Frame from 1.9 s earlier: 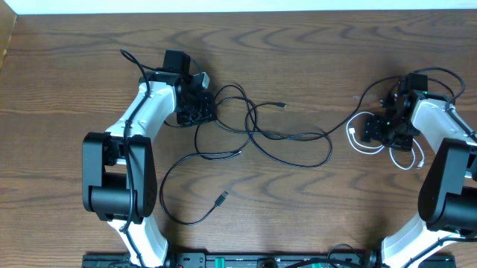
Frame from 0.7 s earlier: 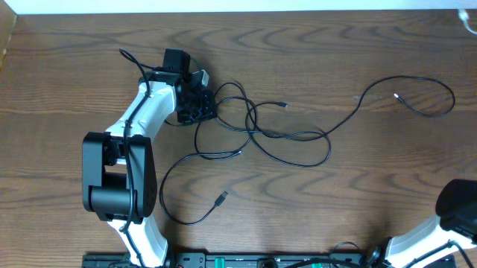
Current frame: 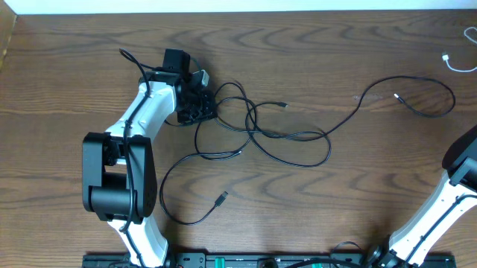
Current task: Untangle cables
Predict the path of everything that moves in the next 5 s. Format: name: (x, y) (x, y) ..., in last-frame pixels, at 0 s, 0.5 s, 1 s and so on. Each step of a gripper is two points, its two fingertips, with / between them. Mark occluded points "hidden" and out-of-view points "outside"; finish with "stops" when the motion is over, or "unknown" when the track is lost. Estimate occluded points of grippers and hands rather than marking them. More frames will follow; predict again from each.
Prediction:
white cable: (464, 52) (459, 63) stops
long black cable: (322, 122) (322, 122) (319, 117) (316, 112) (314, 110) (313, 110) (312, 110) (312, 106) (313, 103) (315, 92) (316, 91)
robot's left gripper: (215, 115)/(216, 115) (215, 115)/(216, 115) (214, 102)/(215, 102) (210, 89)/(211, 89) (210, 89)/(211, 88) (210, 88)/(211, 88) (210, 88)/(211, 88) (210, 83)/(211, 83) (216, 67)/(217, 67) (226, 44)/(227, 44) (228, 47)/(229, 47)
robot's right gripper: outside outside (432, 33)/(469, 45) (353, 51)/(387, 50) (327, 71)/(360, 67) (316, 84)/(346, 80) (315, 83)/(346, 79) (313, 82)/(344, 78) (287, 98)/(314, 87) (282, 101)/(305, 87) (267, 113)/(281, 98)

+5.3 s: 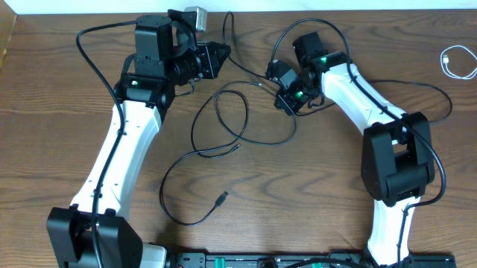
long black cable: (317, 89) (368, 100) (418, 111) (458, 121) (456, 130) (455, 136) stops
robot's left gripper: (227, 48)/(229, 48) (222, 50)/(235, 50) (222, 54)/(235, 54) (222, 57)/(235, 56) (210, 64)/(224, 63) (161, 84)/(177, 80) (139, 97)/(155, 92) (124, 103)/(140, 96) stops
robot's right gripper: (278, 105)/(278, 105) (346, 58)/(346, 58) outside outside (465, 62)/outside (366, 49)/(402, 48) (264, 87)/(291, 76) (222, 127)/(242, 113) (216, 156)/(224, 133) (224, 159)/(230, 133) (231, 161)/(231, 140)

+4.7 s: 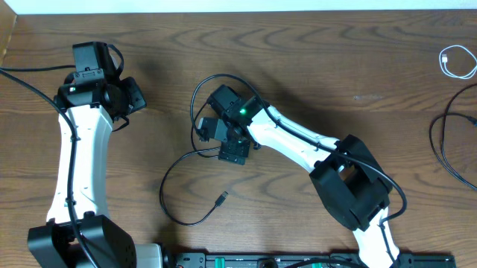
short black cable: (204, 156) (204, 156) (206, 156) (229, 140) (252, 123) (252, 123) (252, 123) (252, 123) (252, 121) (252, 109) (262, 108)
robot's right gripper: (227, 159)/(232, 134) (230, 159)/(230, 138) (236, 150)/(236, 144) (265, 137)/(269, 128) (271, 125)/(289, 116) (265, 124)/(288, 114) (259, 125)/(279, 104) (260, 140)/(272, 119) (265, 132)/(269, 125) (264, 106)/(264, 106) (327, 23)/(327, 23)

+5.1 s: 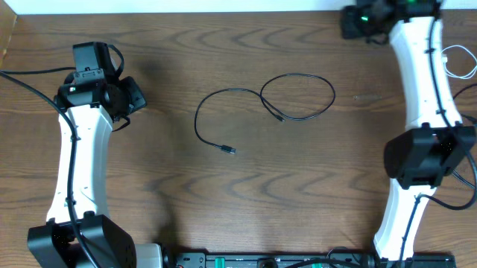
short black cable: (265, 109) (264, 108) (263, 108) (294, 80) (405, 44) (441, 47) (443, 53) (443, 59) (443, 64) stops
robot's left gripper: (123, 105)/(139, 97) (124, 103)/(139, 95) (124, 103)/(140, 95) (124, 103)/(140, 95) (124, 103)/(140, 95) (125, 103)/(140, 95) (128, 92)/(144, 86) (119, 99)/(147, 91) (115, 103)/(153, 91) stops
robot's right gripper: (343, 31)/(350, 30) (325, 93)/(346, 97) (316, 104)/(328, 107) (341, 56)/(341, 56) outside outside (461, 19)/outside (377, 35)/(419, 36) (346, 44)/(385, 40) (347, 39)/(388, 39) (347, 41)/(388, 36)

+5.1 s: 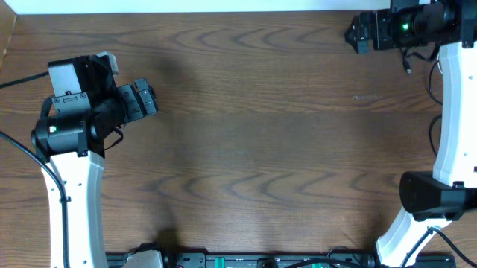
robot's left gripper: (115, 103)/(153, 91) (115, 103)/(153, 91) (115, 103)/(153, 91) (115, 103)/(154, 92) (115, 103)/(154, 92) (115, 103)/(154, 92) (116, 103)/(154, 92) (105, 97)/(147, 89) (118, 142)/(157, 137) (123, 155)/(160, 148) (121, 157)/(158, 149)
robot's right gripper: (346, 35)/(387, 28) (345, 41)/(389, 27) (348, 105)/(392, 92) (350, 143)/(394, 136) (347, 152)/(389, 146) stops

